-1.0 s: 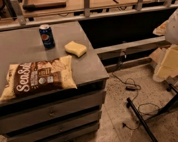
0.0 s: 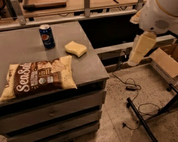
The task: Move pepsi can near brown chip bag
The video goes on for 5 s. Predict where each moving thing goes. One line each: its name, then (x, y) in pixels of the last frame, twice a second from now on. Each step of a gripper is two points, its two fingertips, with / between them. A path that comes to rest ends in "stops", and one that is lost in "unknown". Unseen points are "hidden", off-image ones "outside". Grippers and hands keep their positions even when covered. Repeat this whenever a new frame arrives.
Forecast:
robot gripper: (131, 64)/(130, 21) (109, 57)/(107, 16) (86, 50)/(85, 10) (69, 44)/(68, 7) (64, 41)/(64, 7) (58, 38)/(61, 7) (54, 38)/(57, 10) (50, 40)/(55, 15) (46, 41)/(52, 19) (42, 37)/(46, 25) (41, 36)/(44, 27)

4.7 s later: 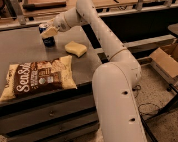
blue pepsi can: (47, 35) (47, 35) (40, 37) (30, 41) (22, 49) (25, 52) (25, 53) stops
robot gripper: (41, 36)/(44, 27) (41, 36)/(44, 26) (34, 39)/(37, 28) (23, 43)/(26, 31) (15, 51)/(17, 39) (17, 55)/(20, 41) (17, 55)/(20, 42) (17, 57)/(19, 40) (21, 63)/(19, 35) (17, 54)/(16, 23) (8, 38)/(8, 3)

